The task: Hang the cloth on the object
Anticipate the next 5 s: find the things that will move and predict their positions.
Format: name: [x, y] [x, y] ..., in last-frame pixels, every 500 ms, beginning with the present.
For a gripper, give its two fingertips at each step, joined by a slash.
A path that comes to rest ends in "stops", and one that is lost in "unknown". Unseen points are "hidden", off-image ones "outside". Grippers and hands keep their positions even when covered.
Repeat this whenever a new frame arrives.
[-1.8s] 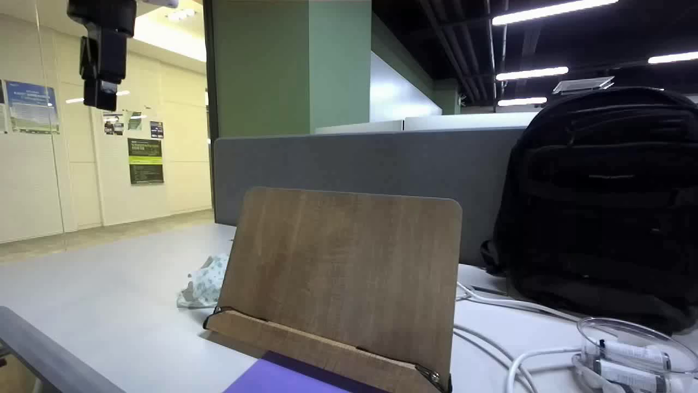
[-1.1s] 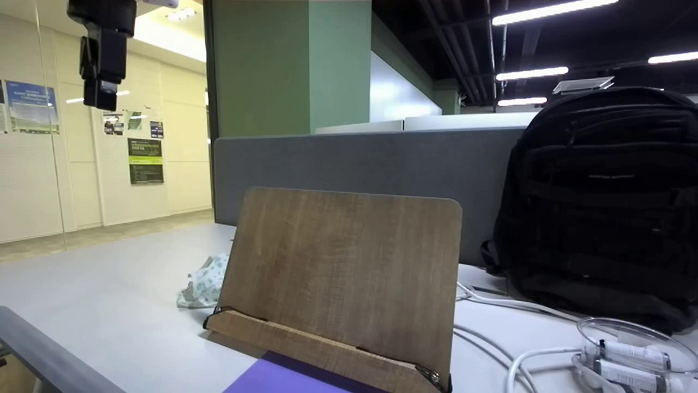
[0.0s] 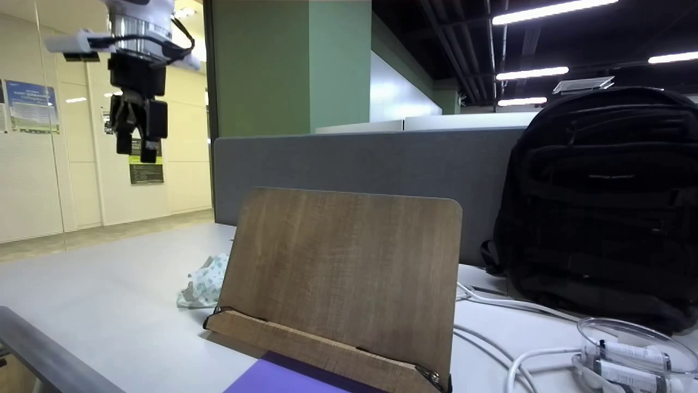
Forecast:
gripper: [148, 162]/[125, 154] [163, 194]/[134, 187] [175, 200]/[147, 194] [203, 221]/[175, 217] [212, 241]/[183, 238] [218, 254]/[190, 251] [228, 266]/[210, 264] [225, 252]/[222, 252] [227, 222]/[225, 222] [219, 248]/[202, 247] [218, 265]/[192, 262]

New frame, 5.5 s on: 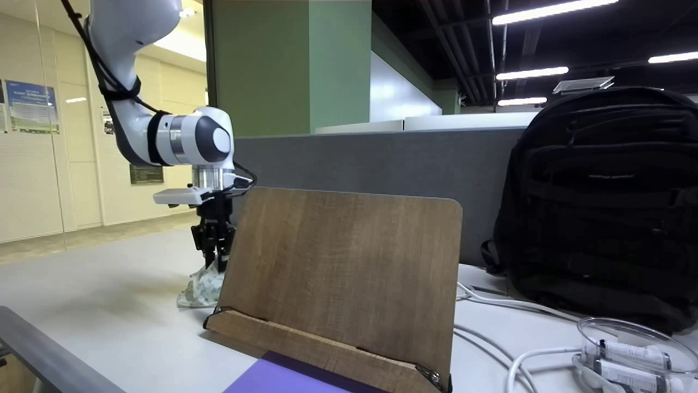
white cloth with green print: [215, 284] [218, 277] [221, 270] [251, 224] [281, 178] [284, 161] [270, 163] [266, 126] [256, 106] [247, 90] [248, 90]
gripper: [223, 271]/[211, 269] [225, 266]/[224, 266] [235, 229]/[235, 228] [259, 171]/[259, 171] [290, 129]/[290, 129] [286, 140]/[285, 140] [266, 129]/[265, 129] [259, 87]/[258, 87] [255, 73]/[255, 73] [240, 41]/[240, 41] [247, 38]/[247, 38]

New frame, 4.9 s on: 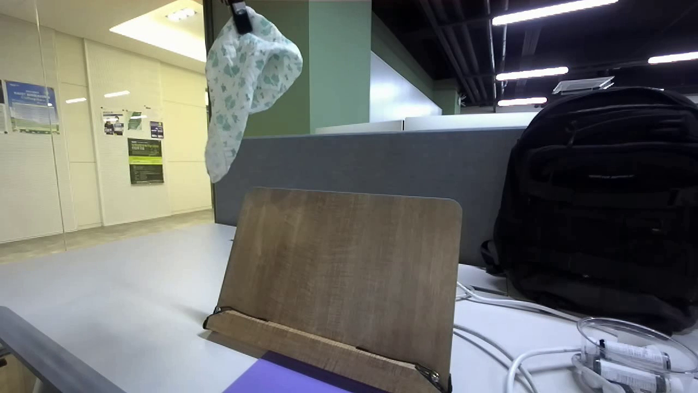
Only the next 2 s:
white cloth with green print: [248, 79] [251, 122] [267, 162] [277, 182] [282, 191]
gripper: [246, 31]/[245, 31] [256, 81]/[255, 81] [273, 123]/[273, 123] [291, 138]/[290, 138] [298, 148]/[296, 147]

